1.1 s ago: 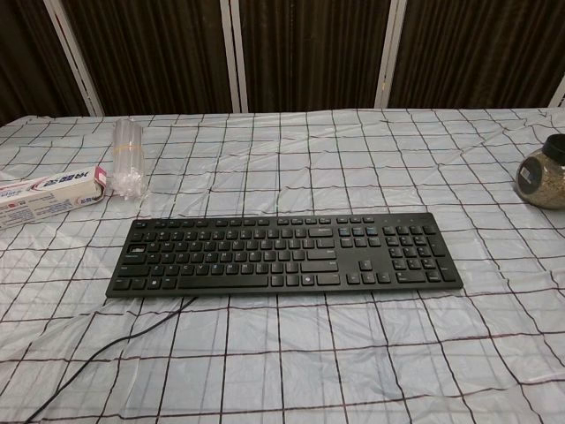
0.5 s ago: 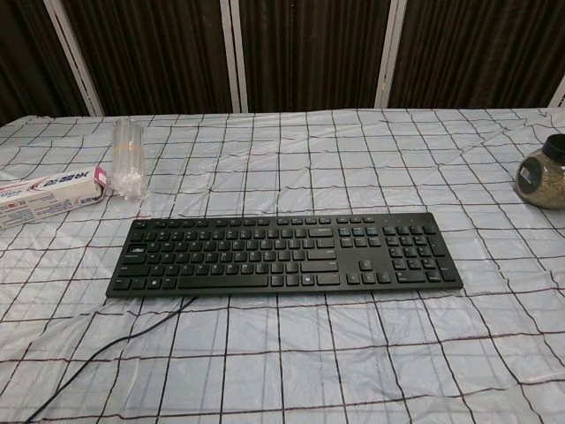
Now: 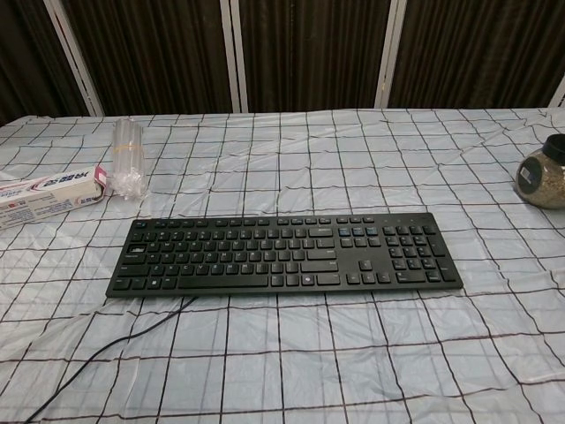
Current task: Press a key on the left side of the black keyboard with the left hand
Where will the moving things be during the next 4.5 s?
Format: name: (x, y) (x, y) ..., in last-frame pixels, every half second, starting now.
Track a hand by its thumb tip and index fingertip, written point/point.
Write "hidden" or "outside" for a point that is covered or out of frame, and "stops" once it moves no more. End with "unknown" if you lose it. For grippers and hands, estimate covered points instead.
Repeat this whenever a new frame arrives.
left robot hand: outside (0, 230)/(62, 186) (60, 262)/(128, 224) (93, 287)/(157, 253) (107, 301)/(171, 267) (114, 307)/(177, 273) (117, 304)/(178, 269) (107, 261)/(164, 219) (91, 209)/(145, 157) outside

